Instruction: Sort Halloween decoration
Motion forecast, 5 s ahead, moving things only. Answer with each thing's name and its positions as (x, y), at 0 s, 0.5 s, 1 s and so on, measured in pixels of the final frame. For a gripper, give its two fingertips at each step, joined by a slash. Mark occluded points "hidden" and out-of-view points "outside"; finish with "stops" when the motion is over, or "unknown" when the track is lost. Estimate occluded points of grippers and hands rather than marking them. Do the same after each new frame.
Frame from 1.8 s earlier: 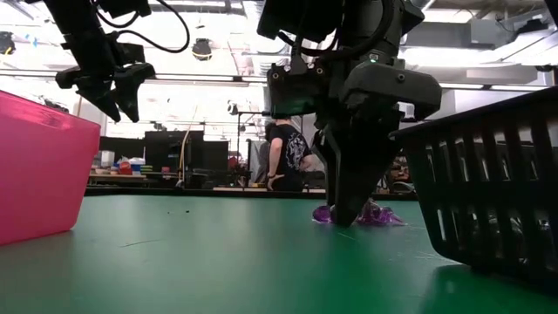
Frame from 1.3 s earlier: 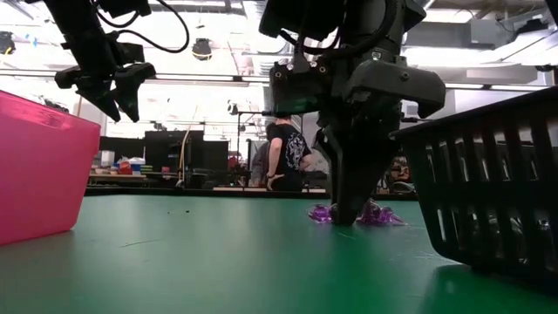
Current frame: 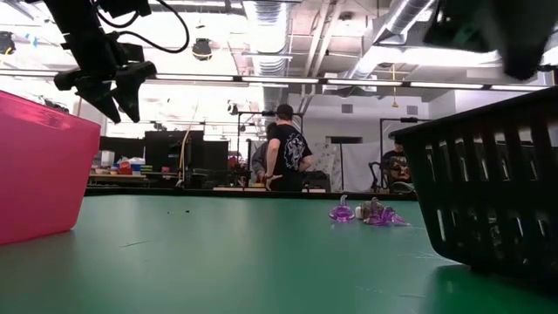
purple plastic ring: (342, 211) (342, 211) (342, 211) (342, 211) (342, 211) (342, 211) (342, 211) (342, 211) (342, 211) (342, 211) (330, 213)
purple plastic ring: hidden hidden hidden hidden hidden hidden hidden hidden (354, 210) (354, 210) (339, 209)
purple plastic ring: (392, 216) (392, 216) (392, 216) (392, 216) (392, 216) (396, 217) (403, 218) (410, 219) stops
dark silver ring: (370, 209) (370, 209) (370, 209) (370, 209) (372, 210) (378, 210) (388, 211) (401, 211) (409, 212) (410, 213) (379, 210)
small white cylinder: (371, 213) (371, 213) (371, 213) (371, 213) (371, 213) (370, 212) (370, 211) (370, 212) (370, 213) (370, 213) (358, 213)
robot's right gripper: outside/(511, 71) (339, 124)/(368, 140) (359, 198)/(390, 200) (360, 208)/(387, 210) (355, 214)/(381, 215) (360, 220)/(382, 221) (378, 220)/(386, 220) (382, 176)/(391, 179) (412, 210)/(433, 210) (401, 216)/(419, 217) (409, 221)/(419, 222)

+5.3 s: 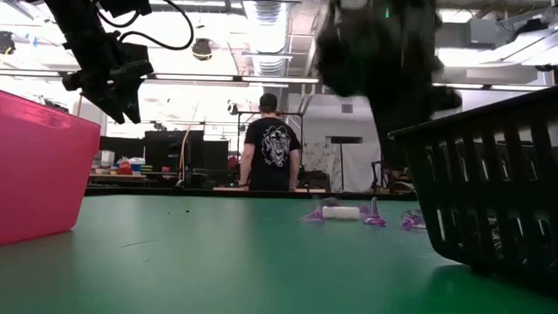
purple plastic ring: (317, 208) (307, 207) (299, 207) (299, 207) (258, 204) (238, 203) stops
dark silver ring: (330, 204) (322, 206) (315, 207) (315, 207) (247, 203) (182, 201) (164, 201) (159, 201) (164, 201) hidden hidden
robot's right gripper: (395, 167)/(402, 169) (357, 96)/(362, 102) (309, 204)/(329, 206) (309, 218)/(324, 217) (318, 221)/(322, 221) (239, 147)/(246, 153) (153, 147)/(171, 151) (143, 206)/(162, 205) (152, 244)/(164, 242) (190, 110)/(200, 119) outside

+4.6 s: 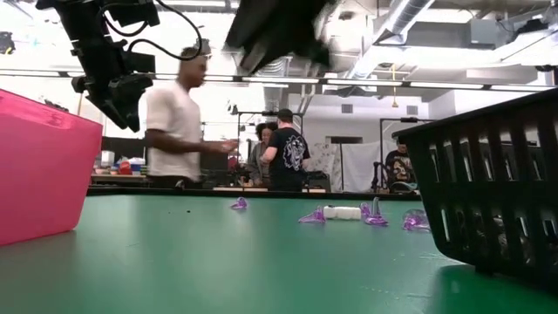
purple plastic ring: (374, 214) (374, 214) (374, 214) (374, 214) (374, 214) (373, 214) (322, 178) (185, 80) (110, 78) hidden hidden
robot's right gripper: (224, 55)/(235, 73) outside/(550, 36) (487, 73)/(491, 111) (372, 154)/(396, 161) (368, 223)/(392, 224) (360, 222)/(370, 223) (331, 187)/(332, 187) (186, 87)/(188, 89) (76, 69)/(78, 72) (17, 46)/(51, 86) (207, 131)/(223, 137)

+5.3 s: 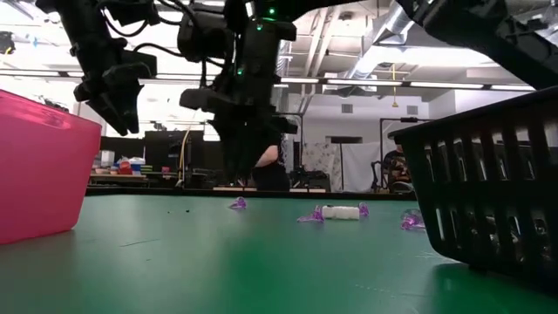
purple plastic ring: (238, 203) (242, 203) (231, 200) (201, 177) (119, 118) (37, 47) hidden hidden hidden hidden hidden
purple plastic ring: (362, 210) (362, 210) (362, 210) (362, 210) (362, 210) (362, 210) (362, 210) (363, 210) (366, 210) (368, 210) (379, 210)
robot's right gripper: (234, 174)/(247, 175) (240, 205)/(251, 204) (244, 216)/(245, 216) (217, 180)/(217, 180) (115, 124)/(115, 124) (55, 66)/(60, 72) (15, 17)/(41, 59) (304, 81)/(305, 96) (347, 149)/(364, 156) (354, 215)/(371, 214) (371, 215)/(372, 215)

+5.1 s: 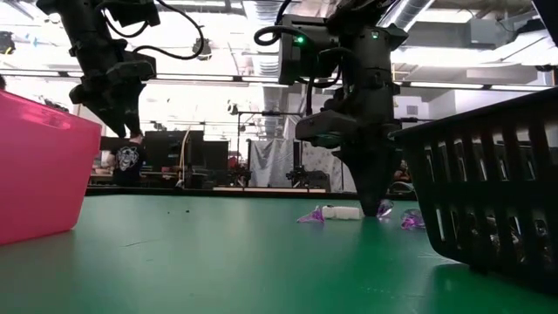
purple plastic ring: (311, 215) (311, 215) (311, 215) (311, 215) (311, 215) (311, 215) (313, 215) (320, 215) (311, 212) (211, 134) (89, 27)
purple plastic ring: (381, 209) (275, 130) (177, 30) (119, 13) hidden hidden hidden hidden hidden hidden hidden
robot's right gripper: (371, 215)/(371, 215) (266, 136)/(266, 136) (166, 27)/(166, 27) outside outside (237, 84)/(242, 103) (298, 163)/(317, 171) (312, 216)/(333, 218) (326, 236)/(328, 236) (221, 150)/(221, 150) (77, 24)/(77, 25)

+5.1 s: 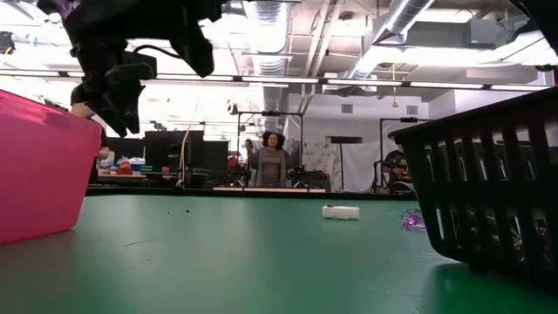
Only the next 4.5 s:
purple plastic ring: (66, 7) (5, 39) hidden hidden hidden hidden hidden hidden hidden hidden
purple plastic ring: (414, 220) (414, 220) (414, 220) (414, 220) (414, 220) (406, 216) (387, 208) (367, 200) (227, 136) (87, 72)
robot's right gripper: (69, 21)/(70, 23) (1, 17)/(17, 39) (152, 35)/(175, 72) (418, 15)/(421, 31) (410, 162)/(425, 168) (403, 197)/(419, 202) (421, 237)/(428, 238) (383, 210)/(383, 210) (215, 85)/(215, 85) (83, 53)/(83, 54)

